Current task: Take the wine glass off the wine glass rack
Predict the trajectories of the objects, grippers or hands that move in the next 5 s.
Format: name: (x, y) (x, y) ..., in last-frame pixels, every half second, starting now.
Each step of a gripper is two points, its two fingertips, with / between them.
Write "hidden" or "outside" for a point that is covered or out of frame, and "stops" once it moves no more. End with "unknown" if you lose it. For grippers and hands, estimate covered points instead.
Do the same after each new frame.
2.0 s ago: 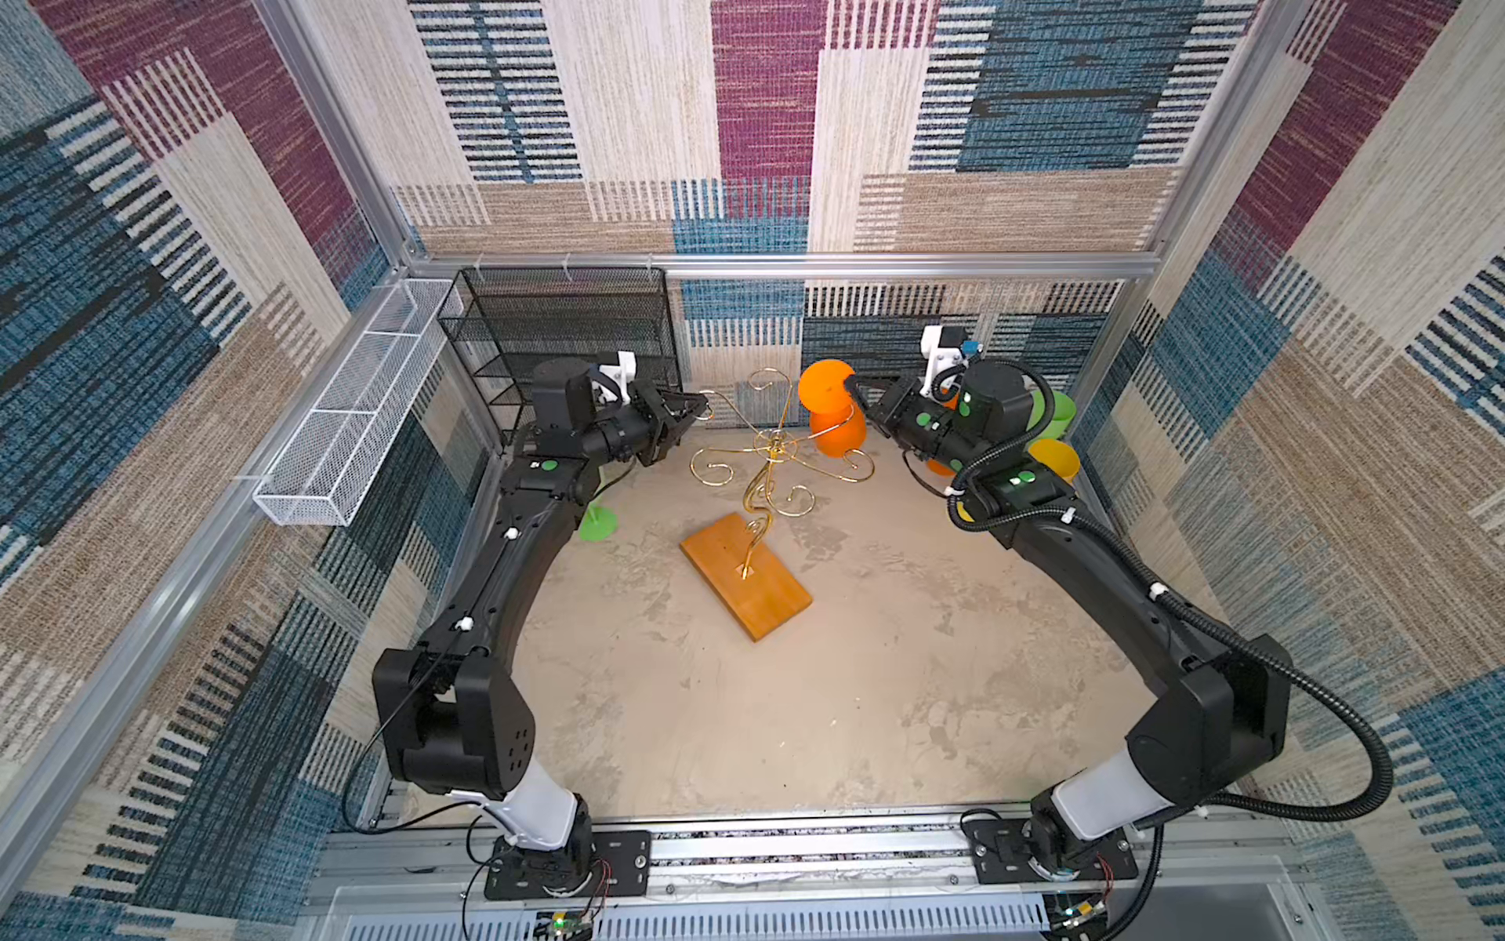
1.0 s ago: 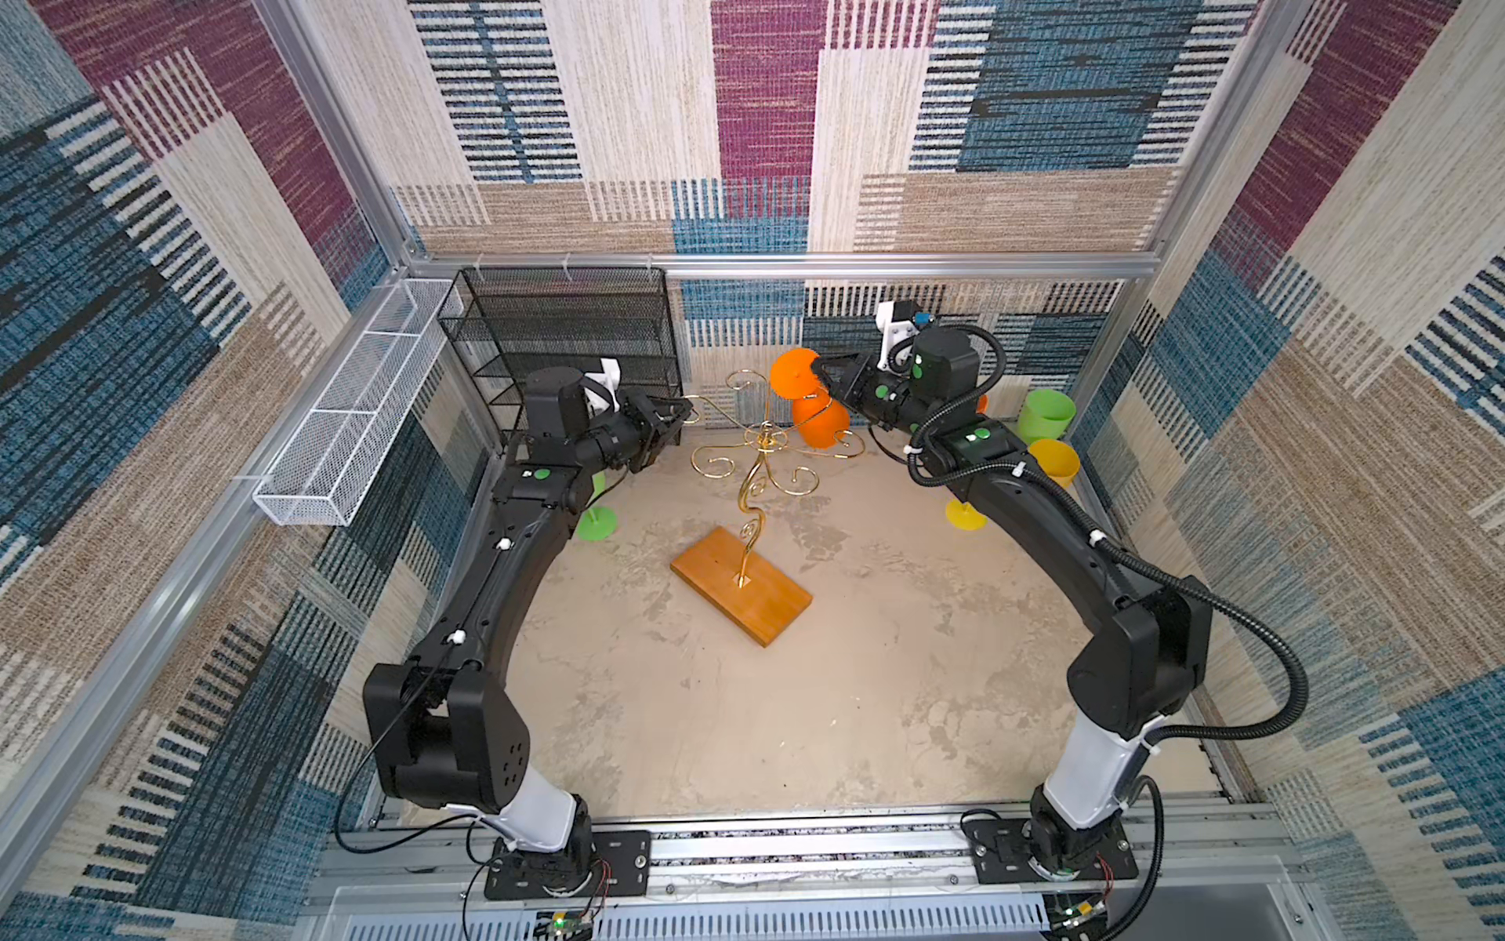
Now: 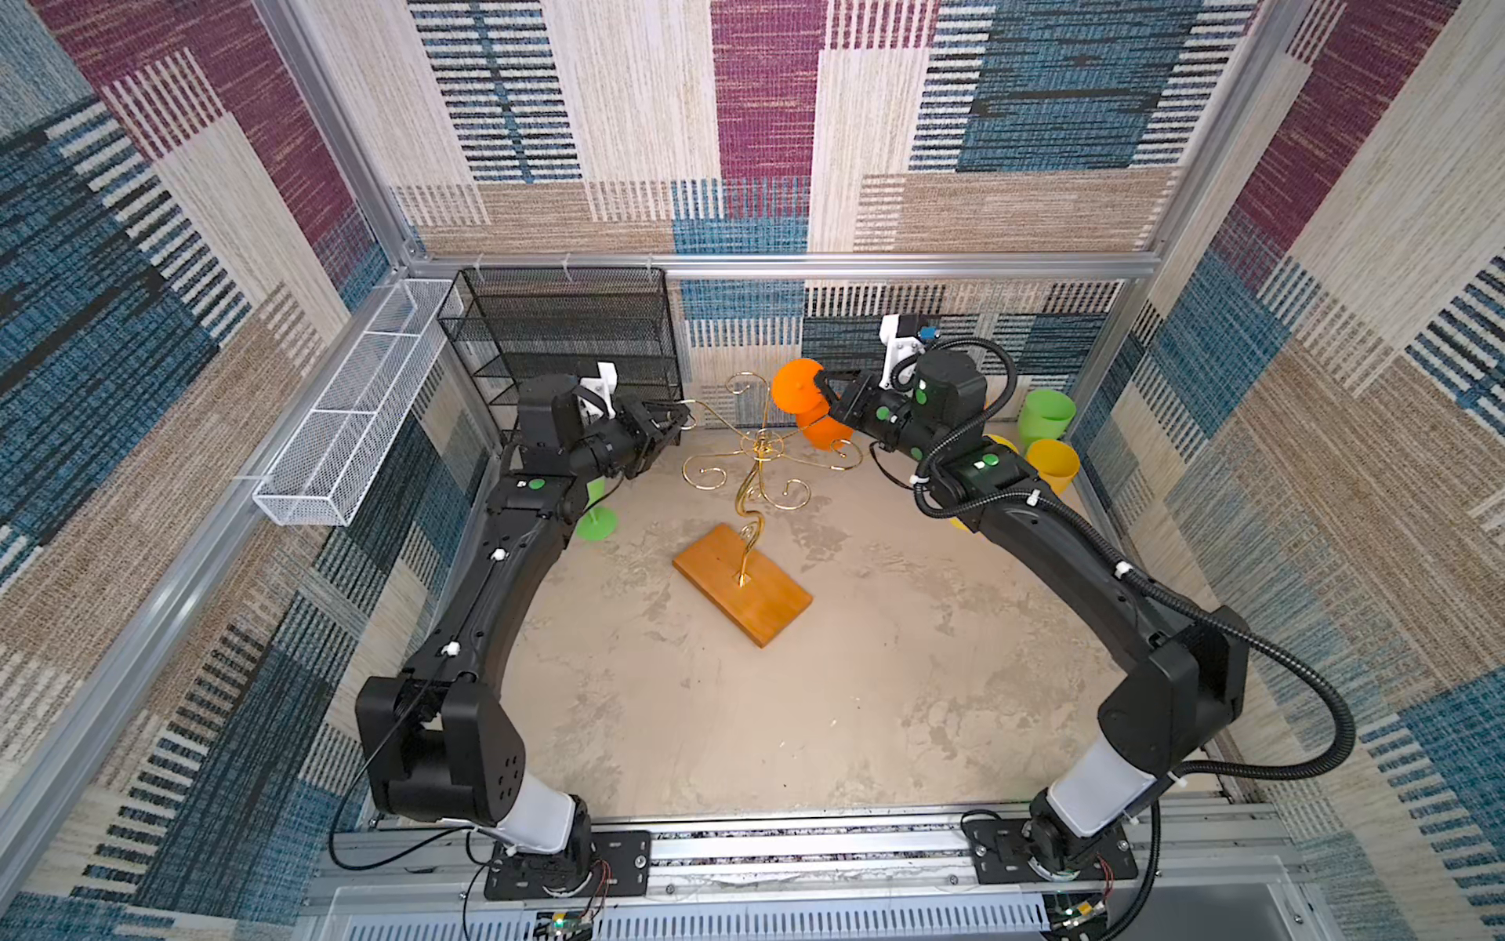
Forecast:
orange wine glass: (816, 409) (817, 415) (818, 421) (806, 421) (783, 407) (793, 385) (835, 365) (857, 354) (854, 352) (789, 370) (744, 378)
robot's left gripper: (683, 419)/(686, 414) (679, 426)/(682, 421) (671, 429)/(675, 424) (670, 430)/(673, 425) (669, 431)/(673, 426) (665, 434)/(669, 429) (649, 458)/(670, 435) (629, 470)/(661, 438) (597, 460)/(630, 421) (591, 429)/(617, 386) (642, 427)/(656, 390)
robot's right gripper: (820, 374)/(821, 375) (825, 375)/(826, 376) (827, 379)/(828, 380) (812, 387)/(813, 388) (782, 369)/(783, 369) (788, 348)/(789, 348) (834, 328)/(835, 328) (868, 341)/(870, 342) (830, 379)/(832, 378) (751, 442)/(753, 440) (706, 471)/(708, 469)

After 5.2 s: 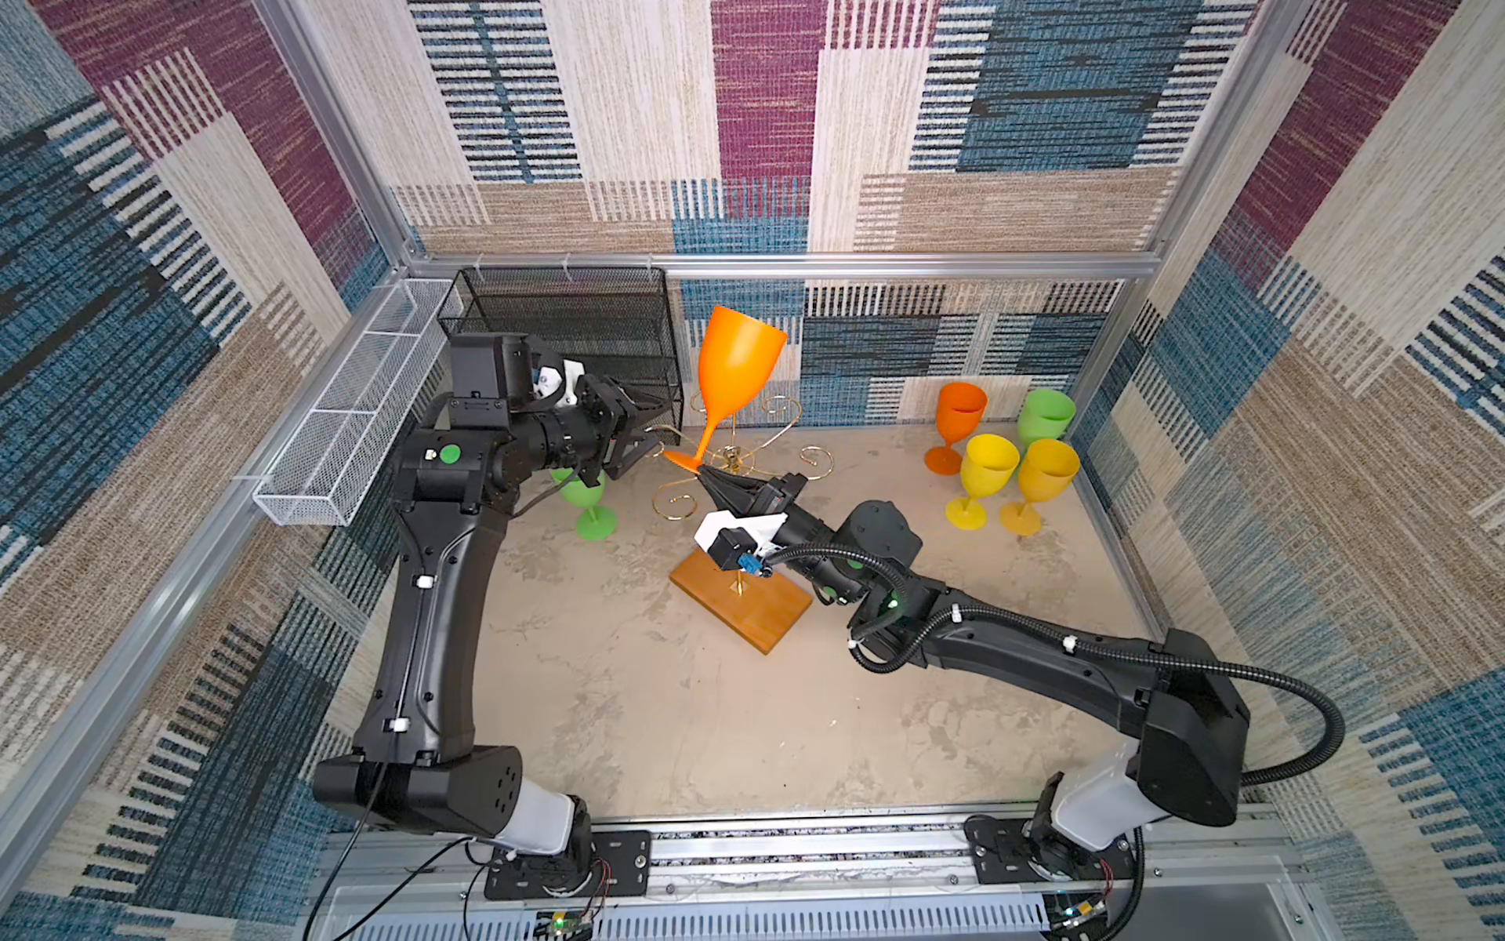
orange wine glass: (731, 379) (728, 372) (726, 370) (700, 367) (688, 381) (683, 394) (680, 402) (713, 398) (795, 387) (877, 376) (914, 405)
robot's left gripper: (656, 436)/(668, 403) (681, 448)/(690, 425) (685, 433)/(686, 429) (648, 415)/(648, 412) (632, 414)/(633, 412) (617, 410)/(619, 408) (613, 412)/(615, 410) (612, 411)/(614, 409) (597, 404)/(614, 393) (587, 393)/(630, 375) (513, 429)/(575, 401)
robot's right gripper: (701, 469)/(702, 467) (695, 462)/(696, 460) (687, 467)/(696, 450) (713, 438)/(752, 389) (737, 359)/(769, 318) (705, 395)/(724, 363) (715, 403)/(733, 372) (678, 413)/(687, 396) (703, 389)/(705, 386) (873, 304)/(876, 303) (900, 403)/(902, 402)

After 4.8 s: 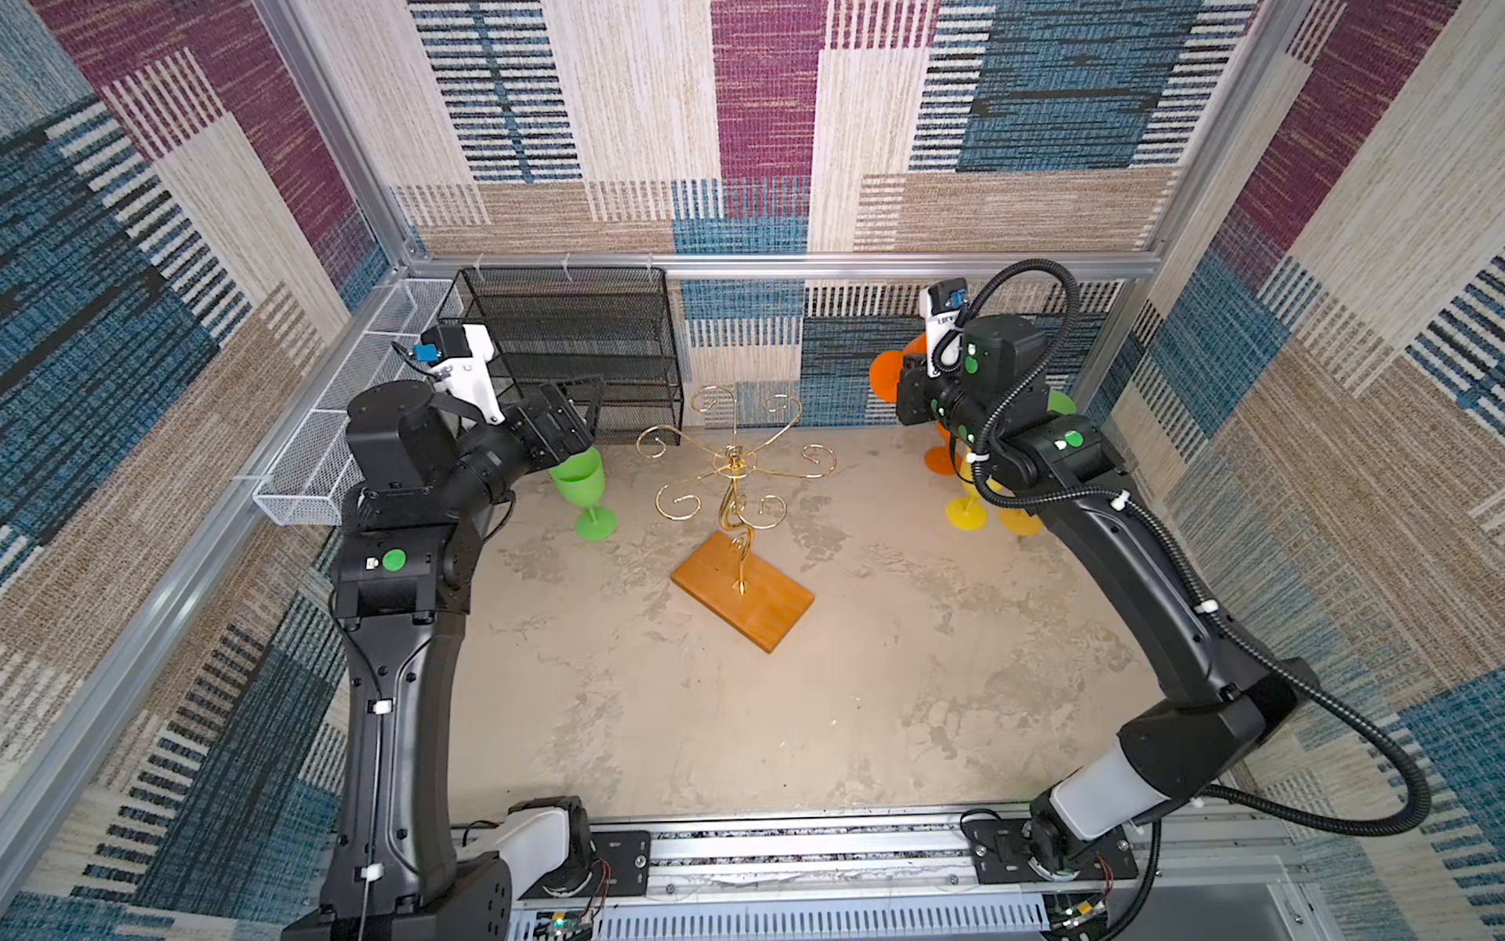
orange wine glass: (926, 369) (901, 447) (892, 485) (895, 491) stops
robot's left gripper: (545, 403)/(600, 382) (494, 470)/(557, 437) (492, 521)/(550, 483) (486, 523)/(542, 483) (477, 533)/(534, 492) (479, 592)/(536, 552) (500, 597)/(554, 566) (516, 580)/(568, 556) (532, 586)/(585, 566) (547, 570)/(601, 558) (572, 564)/(628, 562)
robot's right gripper: (907, 360)/(910, 359) (891, 452)/(894, 452) (876, 486)/(878, 486) (859, 480)/(888, 473) (902, 455)/(963, 446) (972, 550)/(1035, 558) (996, 551)/(1059, 564) (982, 550)/(1042, 557) stops

